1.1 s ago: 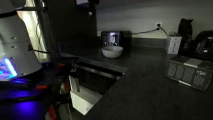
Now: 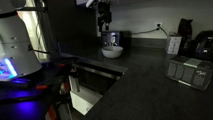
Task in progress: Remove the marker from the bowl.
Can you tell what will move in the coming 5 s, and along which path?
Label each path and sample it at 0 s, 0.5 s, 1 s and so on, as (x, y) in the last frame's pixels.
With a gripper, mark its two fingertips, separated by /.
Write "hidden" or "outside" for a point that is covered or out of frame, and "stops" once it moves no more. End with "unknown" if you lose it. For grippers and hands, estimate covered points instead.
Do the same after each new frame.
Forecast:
gripper: (107, 30)/(101, 32) (116, 38)/(107, 38) (119, 46)/(110, 44) (119, 51)/(112, 49) (119, 53)/(115, 51) (117, 49)/(117, 49) (119, 44)/(117, 43) (120, 48)/(113, 47) (119, 51)/(112, 50) (116, 54)/(110, 53) (114, 55)/(113, 54)

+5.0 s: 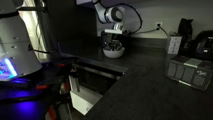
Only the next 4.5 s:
gray marker with black cap: hidden hidden hidden (129, 41) (138, 50) (146, 57) (152, 61) (160, 69) (168, 76) (176, 80)
dark box with white text: (189, 72) (189, 72) (189, 72) (189, 72) (189, 72) (189, 72) (192, 73) (197, 75) (204, 76) (208, 74)
gripper: (114, 55)/(113, 54) (116, 49)/(114, 48) (119, 41)/(118, 41) (132, 43)/(131, 43) (143, 52)/(141, 52) (150, 59)/(149, 58) (152, 59)/(151, 59) (167, 71)/(166, 70) (174, 76)/(171, 74) (183, 69)/(173, 65)

